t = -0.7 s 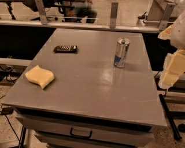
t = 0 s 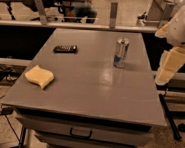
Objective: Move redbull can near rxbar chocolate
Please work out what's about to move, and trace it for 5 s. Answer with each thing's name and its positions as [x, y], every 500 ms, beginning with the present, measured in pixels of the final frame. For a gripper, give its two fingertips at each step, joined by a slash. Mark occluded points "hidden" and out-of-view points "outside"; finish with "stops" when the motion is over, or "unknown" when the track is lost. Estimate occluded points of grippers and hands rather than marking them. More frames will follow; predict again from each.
silver and blue Red Bull can: [121, 53] [121, 53] [121, 53] [121, 53] [121, 53] [121, 53] [120, 52] [109, 47] [96, 41] [85, 38] [83, 39]
robot gripper: [159, 83]/[156, 35] [136, 65]/[140, 28] [125, 57]/[132, 27] [121, 55]/[128, 31] [119, 54]/[125, 36] [119, 50]/[121, 41] [118, 50]/[120, 41] [106, 44]/[109, 36] [93, 39]/[95, 31] [82, 36]/[84, 29] [80, 36]/[82, 29]

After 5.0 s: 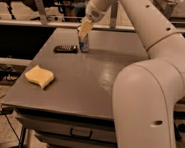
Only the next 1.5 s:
robot gripper: [80, 36]/[82, 29] [79, 39]/[82, 25] [85, 39]/[89, 21] [94, 38]/[98, 16]

